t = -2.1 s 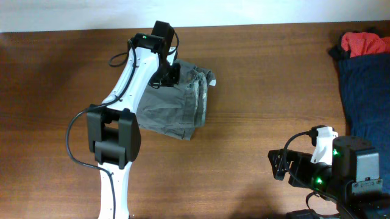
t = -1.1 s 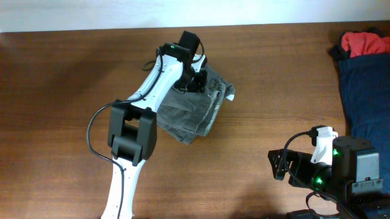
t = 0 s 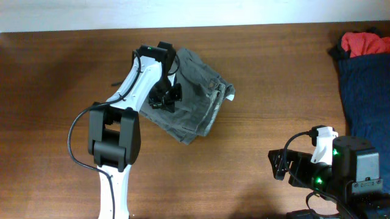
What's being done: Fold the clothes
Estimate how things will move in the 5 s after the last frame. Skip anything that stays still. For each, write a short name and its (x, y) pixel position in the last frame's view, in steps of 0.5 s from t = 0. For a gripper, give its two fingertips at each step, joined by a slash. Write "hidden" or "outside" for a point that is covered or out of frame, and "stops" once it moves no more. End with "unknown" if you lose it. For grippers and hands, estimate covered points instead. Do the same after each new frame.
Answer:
folded grey shorts: (186, 97) (185, 97) (164, 93) (126, 94) (116, 96) (116, 93) (116, 88) (114, 78) (97, 84) (83, 91) (82, 87)
robot's left gripper: (174, 111)/(174, 111) (169, 117)/(169, 117) (136, 100)/(136, 100) (73, 97)/(74, 97) (87, 86)/(87, 86) (109, 117)/(109, 117) (109, 114)/(109, 114) (95, 97)/(95, 97) (59, 104)/(59, 104) (60, 78)/(60, 78) (100, 92)/(100, 92)

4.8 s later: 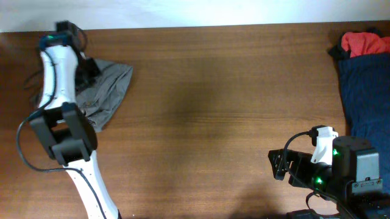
folded grey shorts: (83, 91) (80, 82) (78, 73) (82, 66) (91, 62) stops
robot's left gripper: (92, 85)/(92, 85) (101, 90)/(101, 90) (91, 66)/(91, 66) (90, 58)/(90, 58) (110, 55)/(115, 53) (85, 47)/(106, 42) (86, 39)/(86, 39) (83, 56)/(83, 56) (82, 53)/(83, 53) (68, 51)/(93, 41) (44, 31)/(80, 17)

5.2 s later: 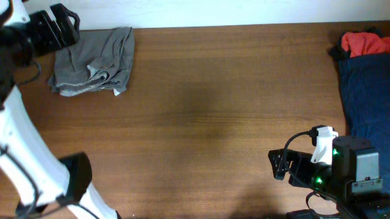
robot's left gripper: (47, 32)/(86, 20) (57, 122)/(103, 112) (89, 185)/(133, 189) (97, 200)/(138, 201) (108, 149)/(146, 163) (112, 137)/(145, 145) (105, 138)/(136, 139) (111, 136)/(144, 143) (101, 137)/(135, 140) stops

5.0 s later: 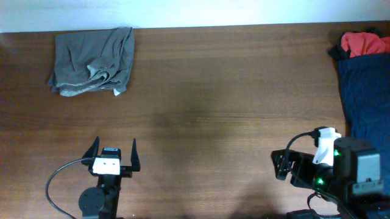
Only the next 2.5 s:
robot's right gripper: (274, 154)/(305, 161) (295, 143)/(328, 148) (282, 132)/(311, 134) (276, 133)/(306, 133) (270, 135)/(301, 131) (270, 135)/(301, 131)

